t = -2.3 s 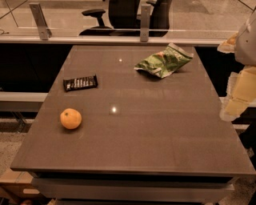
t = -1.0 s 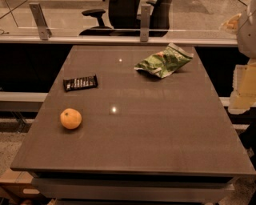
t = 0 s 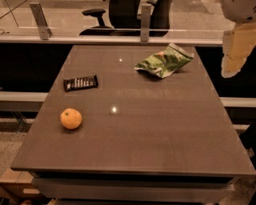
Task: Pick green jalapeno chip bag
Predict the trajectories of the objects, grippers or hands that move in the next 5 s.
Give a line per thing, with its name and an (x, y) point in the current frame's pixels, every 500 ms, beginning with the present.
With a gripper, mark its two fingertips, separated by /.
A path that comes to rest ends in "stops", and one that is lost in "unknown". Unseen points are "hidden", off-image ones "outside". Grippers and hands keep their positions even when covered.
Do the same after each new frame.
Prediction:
robot gripper: (227, 76)/(220, 1) (219, 66)/(211, 1) (211, 60)/(203, 2) (199, 63)/(188, 11) (188, 66)/(172, 20) (179, 69)/(159, 29) (175, 72)/(152, 36) (173, 73)/(150, 39) (172, 74)/(150, 42) (173, 77)/(152, 46) (174, 79)/(154, 50)

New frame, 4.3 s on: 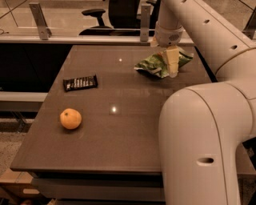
green jalapeno chip bag: (164, 62) (164, 62) (164, 62) (164, 62) (164, 62) (164, 63) (164, 63) (164, 62) (162, 57) (161, 49) (160, 44)
robot gripper: (173, 76)/(152, 45) (173, 78)/(153, 49) (173, 81)/(152, 53) (169, 79)/(154, 56) (167, 78)/(156, 58) (167, 76)/(157, 60) (166, 75)/(158, 61) (166, 74)/(158, 61) (165, 69)/(157, 55) (162, 60)/(155, 47) (162, 55)/(154, 42)

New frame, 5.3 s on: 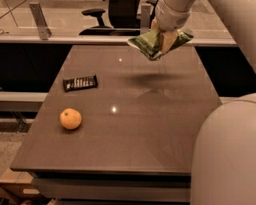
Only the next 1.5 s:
green jalapeno chip bag: (159, 43) (157, 46) (152, 52) (148, 55)
robot gripper: (162, 53)/(154, 41) (161, 56)/(152, 43) (157, 61)/(147, 48) (154, 64)/(144, 51)

